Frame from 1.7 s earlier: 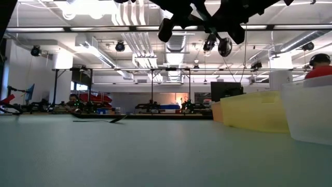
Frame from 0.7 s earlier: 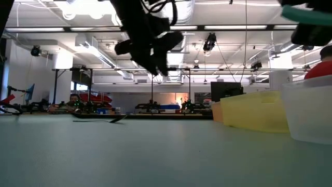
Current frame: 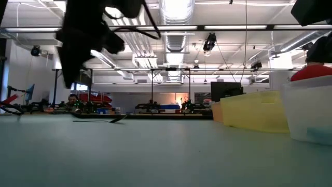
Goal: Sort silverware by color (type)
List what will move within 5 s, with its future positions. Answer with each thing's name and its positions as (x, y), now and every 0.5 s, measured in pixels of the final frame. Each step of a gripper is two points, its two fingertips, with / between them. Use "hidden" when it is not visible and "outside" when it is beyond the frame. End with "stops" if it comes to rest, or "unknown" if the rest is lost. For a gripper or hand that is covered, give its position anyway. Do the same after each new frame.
metal spoon: hidden hidden hidden hidden (29, 128) (67, 99) (125, 49) (164, 4) (195, 2) (225, 10) (255, 23)
robot's left gripper: (67, 86)/(69, 88) outside outside outside outside (88, 98)/(88, 98) (129, 48)/(129, 48) (173, 6)/(173, 6) (201, 4)/(202, 4) outside outside
robot's right gripper: outside outside outside outside outside outside (309, 33)/(297, 49) (227, 13)/(227, 29) outside/(211, 10) (204, 3)/(204, 16) (203, 11)/(203, 11)

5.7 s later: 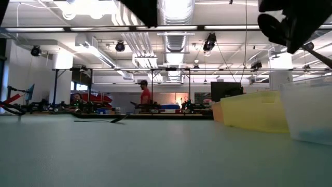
metal spoon: (296, 42) (288, 76) (276, 111) (270, 125) stops
gray-handled utensil: hidden hidden hidden hidden hidden hidden (54, 95) (186, 19) (229, 14) (234, 14) (236, 30)
robot's left gripper: (152, 28)/(157, 27) (110, 58)/(112, 60) (40, 82)/(41, 85) outside outside outside (65, 99)/(67, 99) (186, 19)/(187, 18) (228, 7)/(230, 6) (231, 0)/outside (205, 29)/(212, 25)
robot's right gripper: (289, 51)/(289, 51) (288, 78)/(288, 78) (298, 81)/(291, 81) (300, 81)/(289, 81) (299, 80)/(289, 81) (298, 80)/(289, 81) (277, 69)/(273, 73) (226, 18)/(225, 32) (216, 11)/(216, 27) (217, 21)/(217, 24) (231, 40)/(231, 40)

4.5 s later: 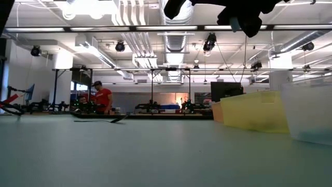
gray-handled utensil: (234, 14) (236, 30) (236, 56) hidden hidden hidden hidden hidden hidden hidden hidden
metal fork: (102, 121) (102, 121) (102, 121) (102, 121) (102, 121) (102, 121) (102, 121) (105, 120) (124, 108) (161, 77) (199, 47)
robot's left gripper: (231, 0)/outside (205, 29)/(212, 25) (148, 70)/(151, 72) (125, 94)/(126, 97) (101, 109)/(102, 111) (108, 116)/(108, 118) (104, 123)/(103, 125) (102, 130)/(102, 130) (136, 111)/(136, 111) (193, 67)/(193, 67) (206, 38)/(206, 38)
robot's right gripper: (217, 21)/(217, 24) (231, 40)/(231, 40) (244, 74)/(245, 74) (258, 103)/(259, 102) (254, 98)/(257, 97) (249, 81)/(253, 82) (249, 81)/(253, 81) (253, 83)/(256, 83) (249, 70)/(251, 72) (239, 61)/(240, 68) (213, 55)/(214, 62)

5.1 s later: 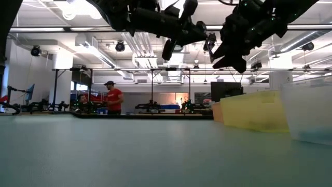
metal fork: (206, 41) (207, 38) (208, 36) (210, 37) (215, 43) (237, 65) (262, 96) (261, 109) (261, 122) stops
robot's left gripper: (206, 37)/(206, 37) (205, 39)/(205, 39) (206, 35)/(206, 35) (207, 31)/(207, 31) (206, 35)/(208, 31) (199, 61)/(201, 51) (76, 98)/(76, 92) outside outside outside outside
robot's right gripper: (212, 58)/(214, 65) (212, 51)/(213, 59) (205, 39)/(205, 47) (205, 41)/(205, 45) (206, 45)/(206, 45) (243, 64)/(243, 64) (282, 75)/(282, 75) (292, 76)/(291, 77) (290, 77)/(287, 82) stops

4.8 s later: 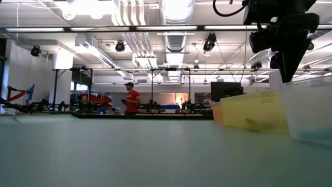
gray-handled utensil: hidden hidden hidden (35, 87) (138, 53) (192, 31) (205, 25) (212, 25) (220, 42) (245, 74) hidden
robot's left gripper: outside outside outside outside (145, 50)/(145, 50) (192, 30)/(192, 29) (203, 23)/(203, 23) (208, 17)/(208, 16) (206, 20)/(211, 14) (205, 23)/(211, 16) (205, 25)/(211, 19)
robot's right gripper: (289, 76)/(287, 82) (287, 76)/(285, 82) (287, 76)/(285, 82) (270, 71)/(269, 76) (237, 49)/(236, 58) (216, 32)/(213, 42) (205, 23)/(203, 33) (203, 27)/(203, 29) (216, 49)/(216, 49) (245, 79)/(245, 79) (248, 76)/(251, 76)

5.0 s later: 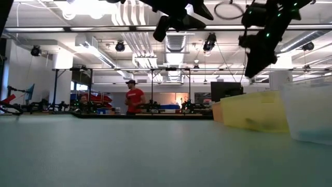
robot's left gripper: (205, 25)/(211, 19) (211, 21)/(217, 14) (211, 21)/(217, 14) (211, 21)/(217, 14) (211, 21)/(217, 14) (223, 19)/(228, 12) (221, 33)/(226, 27) (152, 56)/(154, 51) (113, 66)/(115, 62) (103, 53)/(103, 48) (95, 54)/(95, 50)
robot's right gripper: (248, 76)/(251, 76) (257, 40)/(258, 44) (262, 40)/(263, 45) (252, 52)/(254, 57) (252, 68)/(255, 72) (252, 72)/(255, 75) stops

